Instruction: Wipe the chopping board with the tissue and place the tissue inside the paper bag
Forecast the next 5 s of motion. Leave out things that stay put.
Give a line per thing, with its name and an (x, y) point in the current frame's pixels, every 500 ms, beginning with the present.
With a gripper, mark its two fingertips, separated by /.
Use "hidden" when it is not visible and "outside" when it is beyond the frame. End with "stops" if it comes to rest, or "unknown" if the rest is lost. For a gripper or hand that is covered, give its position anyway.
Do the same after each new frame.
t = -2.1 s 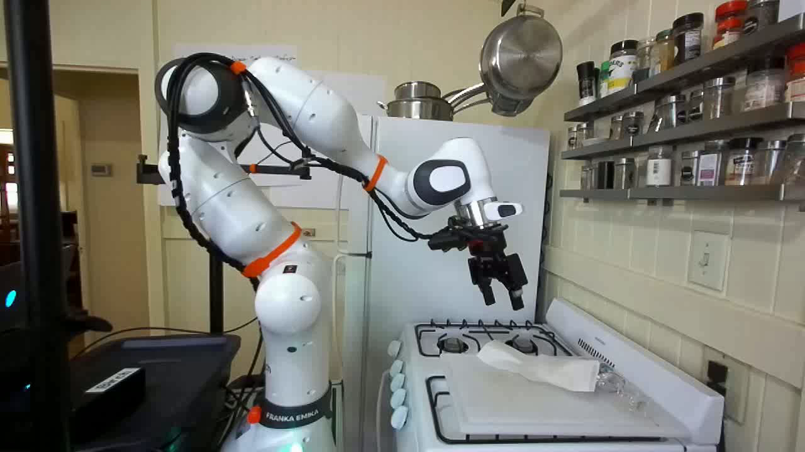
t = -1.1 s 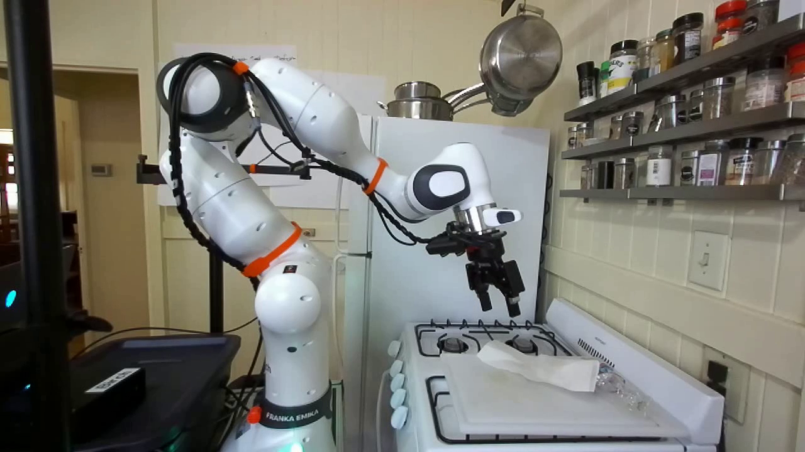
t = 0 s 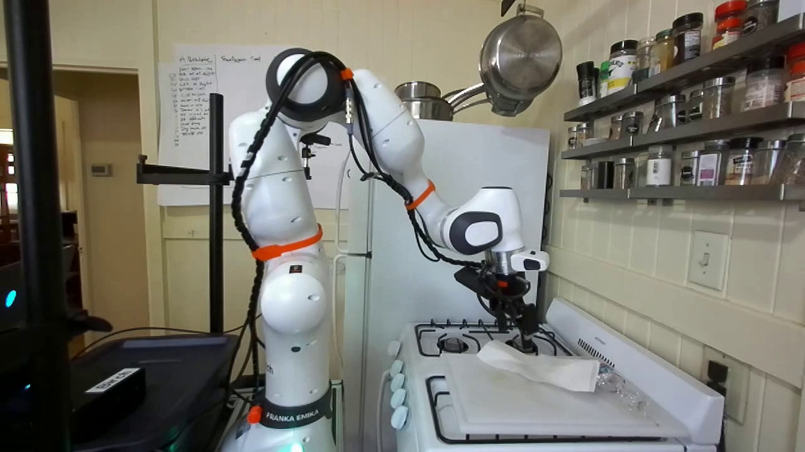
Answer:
gripper: (526, 348)/(504, 332) (533, 351)/(512, 335) (538, 367)/(526, 348) (542, 373)/(533, 352) (548, 383)/(539, 361) (550, 380)/(545, 368) (542, 371)/(541, 370) (543, 364)/(543, 363) (523, 366)/(522, 366) (522, 377)/(521, 376) (533, 381)/(533, 381)

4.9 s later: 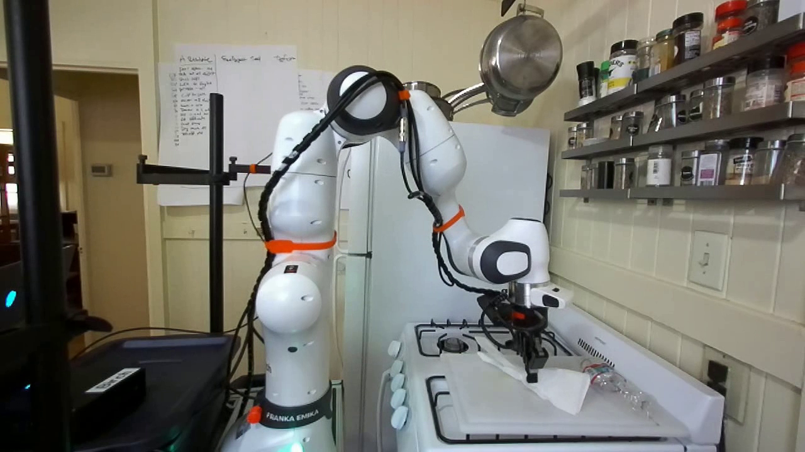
white tissue: (537, 380) (536, 379) (535, 377) (536, 375) (556, 372) (577, 369) (611, 377) (657, 414) (643, 439) hidden hidden
gripper: (531, 382)/(531, 381) (522, 371)/(522, 371) (536, 384)/(535, 384) (528, 377)/(528, 377) (533, 371)/(533, 371) (560, 367)/(559, 366) (593, 375)/(593, 374) (640, 416)/(639, 415) outside outside outside

